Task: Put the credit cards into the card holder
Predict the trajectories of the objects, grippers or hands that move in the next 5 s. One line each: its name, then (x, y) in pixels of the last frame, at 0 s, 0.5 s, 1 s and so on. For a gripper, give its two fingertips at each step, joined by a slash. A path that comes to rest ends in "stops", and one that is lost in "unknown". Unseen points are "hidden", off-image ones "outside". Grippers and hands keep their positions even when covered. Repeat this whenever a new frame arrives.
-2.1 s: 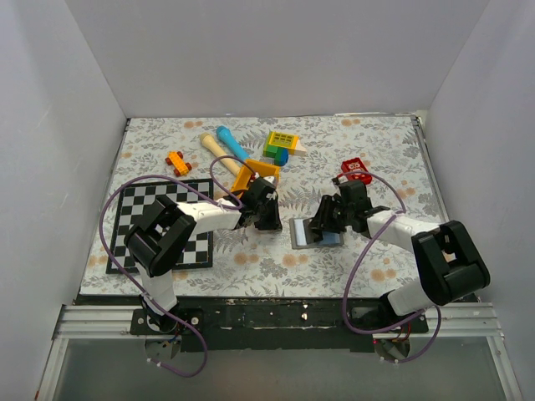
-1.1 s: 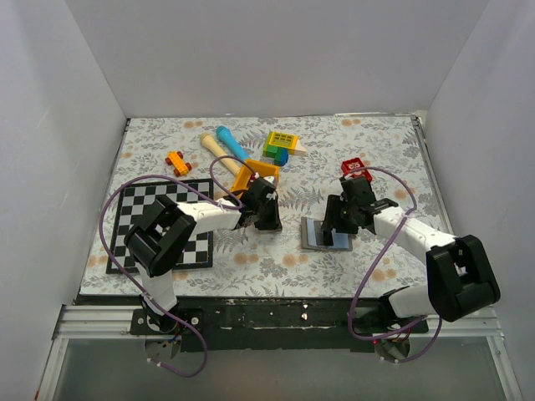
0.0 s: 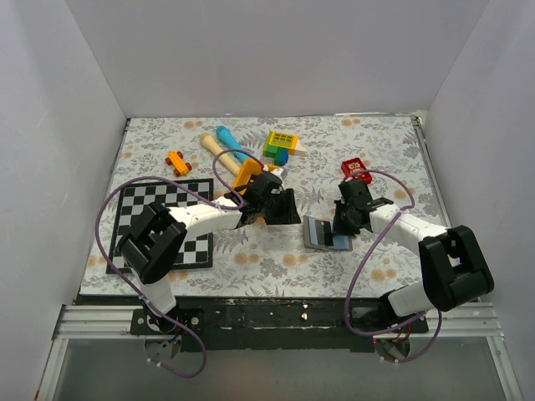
robot's left gripper: (288, 221)/(300, 220) (298, 224)/(308, 224) (300, 226)/(306, 225) (302, 227)/(307, 227) (306, 228)/(307, 228) (306, 227)/(307, 227) (307, 228)/(309, 228) (307, 228)/(308, 228) (305, 231)/(306, 231) stops
robot's right gripper: (334, 232)/(334, 232) (334, 232)/(334, 232) (334, 232)/(334, 232) (334, 232)/(334, 232) (333, 232)/(333, 232) (329, 232)/(329, 232) (326, 230)/(326, 230) (333, 230)/(333, 230) (326, 229)/(326, 229) (322, 230)/(322, 230) (327, 232)/(327, 232)

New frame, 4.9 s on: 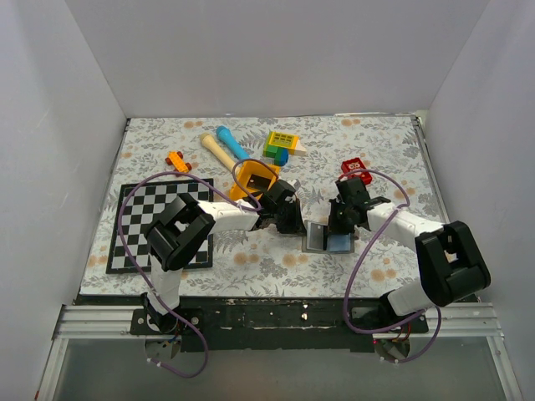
robot's right gripper: (327, 232)/(327, 232) (323, 233)/(323, 233) (320, 230)/(320, 230) (325, 231)/(325, 231) (326, 235)/(326, 235) (322, 236)/(322, 236) (322, 230)/(322, 230) (326, 233)/(326, 233) (324, 238)/(324, 238) (323, 237)/(323, 237) (336, 229)/(341, 230)

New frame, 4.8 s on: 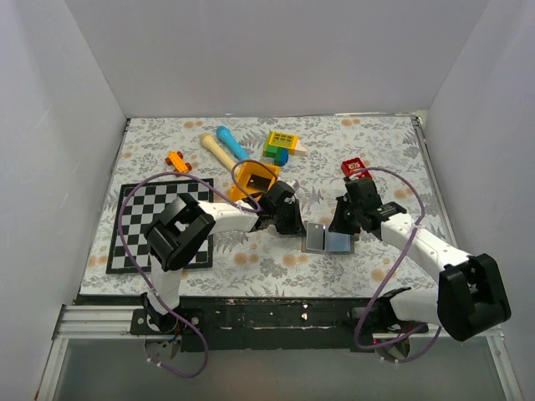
robot's left gripper: (304, 233)/(305, 233) (303, 234)/(304, 234) (303, 234)/(304, 234) (303, 234)/(304, 234) (301, 234)/(302, 234) (297, 224)/(303, 223) (306, 226)/(307, 226) (312, 221)/(313, 221) (313, 224)/(314, 224) stops
robot's right gripper: (330, 228)/(331, 228) (339, 236)/(342, 237) (334, 237)/(334, 237) (317, 232)/(318, 233) (312, 232)/(312, 232) (312, 232)/(312, 232) (312, 232)/(312, 232) (312, 232)/(312, 232) (312, 232)/(312, 232) (327, 228)/(327, 228) (337, 236)/(337, 236)

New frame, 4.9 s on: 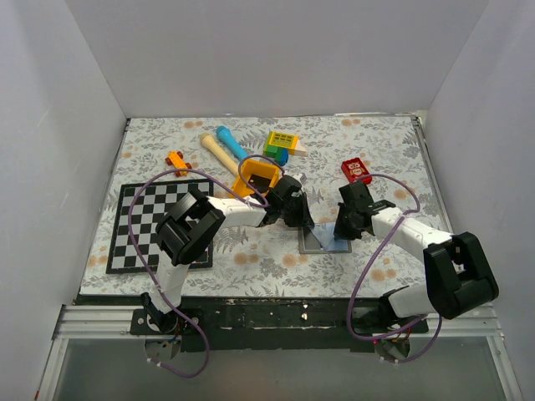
robot's left gripper: (313, 225)/(314, 225) (313, 225)/(314, 225) (309, 225)/(310, 224) (301, 212)/(302, 212) (294, 215)/(295, 215) (293, 215)/(294, 215) (290, 212)/(292, 211) (214, 168)/(230, 159) (184, 183)/(204, 166) (176, 189)/(193, 170) (177, 188)/(193, 169)
robot's right gripper: (337, 236)/(337, 236) (331, 234)/(331, 234) (320, 234)/(320, 234) (313, 234)/(313, 234) (308, 240)/(308, 240) (312, 233)/(312, 233) (319, 232)/(320, 232) (266, 183)/(278, 178) (245, 186)/(254, 178) (257, 182)/(257, 181) (252, 192)/(266, 175)

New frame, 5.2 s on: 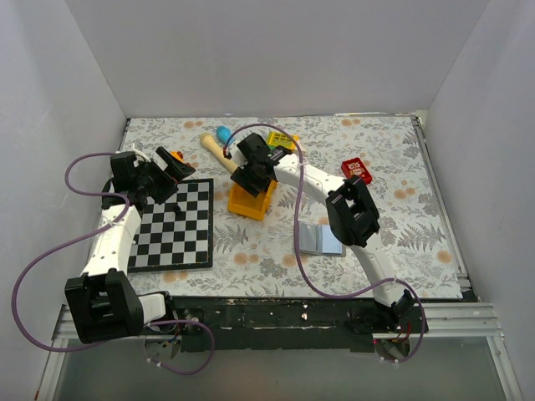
robot's right gripper: (253, 191)/(266, 174) (254, 192)/(264, 176) (255, 189)/(263, 176) (259, 183)/(259, 183) (260, 186)/(260, 186) (252, 182)/(256, 177) (252, 191)/(262, 175) (258, 188)/(268, 174) (258, 185)/(266, 174) (258, 182)/(262, 175) (259, 179)/(259, 179)

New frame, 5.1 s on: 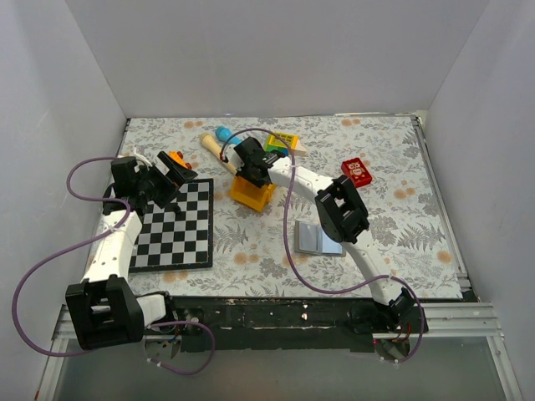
yellow plastic bin: (257, 182) (258, 183) (260, 184) (258, 195) (254, 218) stops
robot's right gripper: (259, 179)/(259, 179) (260, 178)/(260, 178) (255, 193)/(255, 193) (254, 209)/(254, 209) (250, 236)/(251, 235) (247, 230)/(256, 213) (254, 224)/(263, 206) (251, 219)/(260, 202) (253, 216)/(257, 208) (255, 210)/(255, 210) (256, 203)/(256, 203)

